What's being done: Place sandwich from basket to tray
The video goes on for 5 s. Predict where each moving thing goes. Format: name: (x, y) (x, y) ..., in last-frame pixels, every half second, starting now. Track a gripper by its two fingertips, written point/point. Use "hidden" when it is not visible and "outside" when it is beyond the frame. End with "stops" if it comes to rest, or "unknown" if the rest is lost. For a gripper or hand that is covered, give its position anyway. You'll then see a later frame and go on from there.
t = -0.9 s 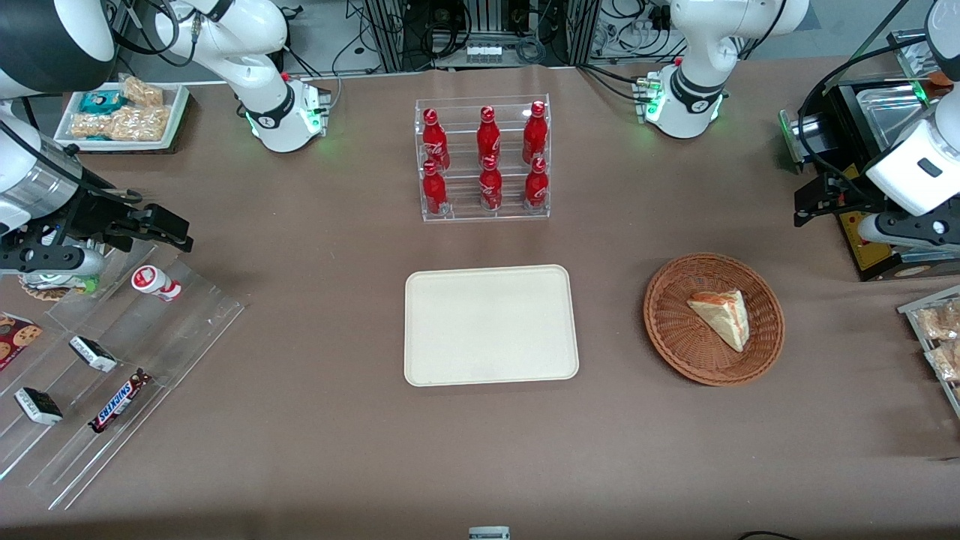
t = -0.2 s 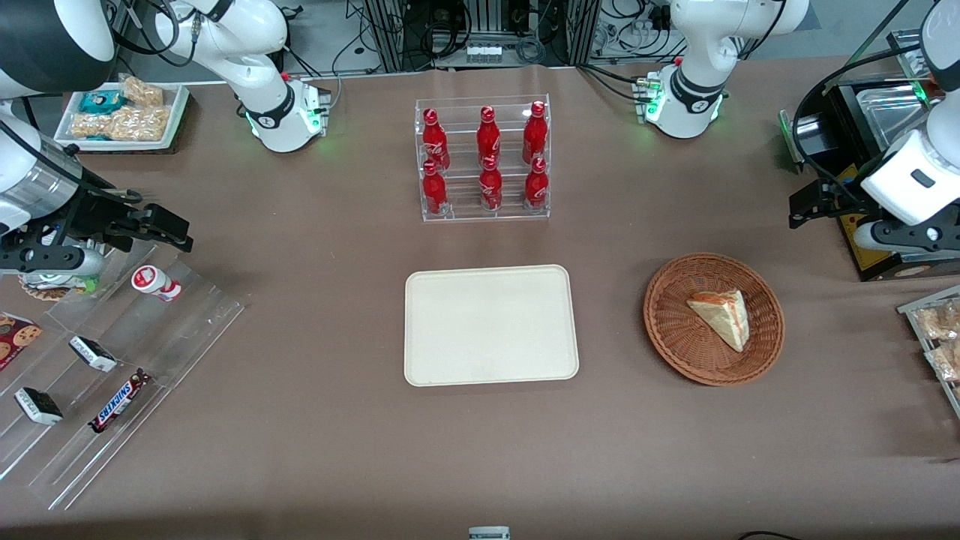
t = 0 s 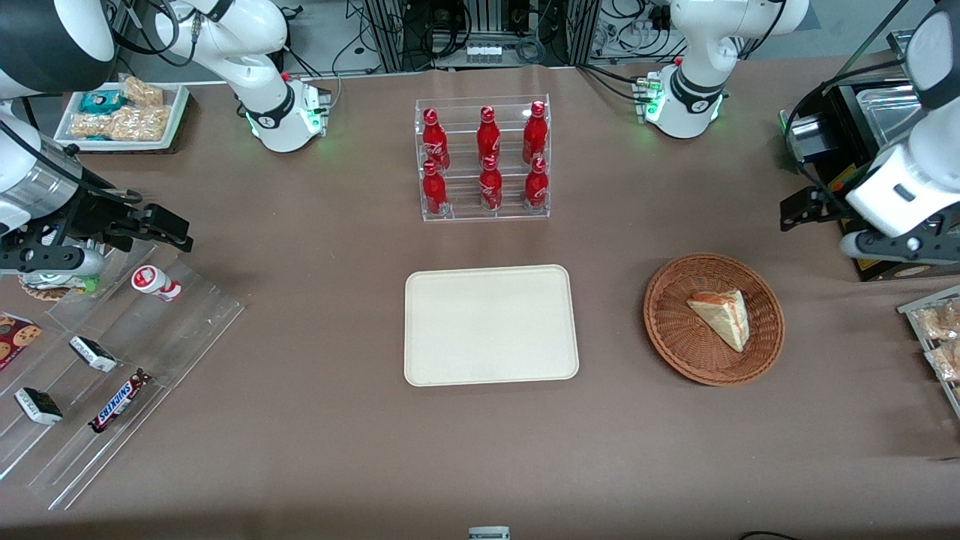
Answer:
triangular sandwich: (723, 316) (723, 316) (722, 317) (719, 319) (692, 322) (579, 334) (515, 338) (500, 334) (487, 330) stops
gripper: (783, 227)/(843, 231) (735, 285)/(783, 284) (724, 318)/(755, 293) (717, 325)/(733, 296) (697, 319)/(704, 310) (574, 324)/(580, 321) (497, 316)/(503, 316) (482, 318)/(496, 316) (498, 322)/(541, 309) (646, 329)/(696, 313) (779, 296)/(838, 288)

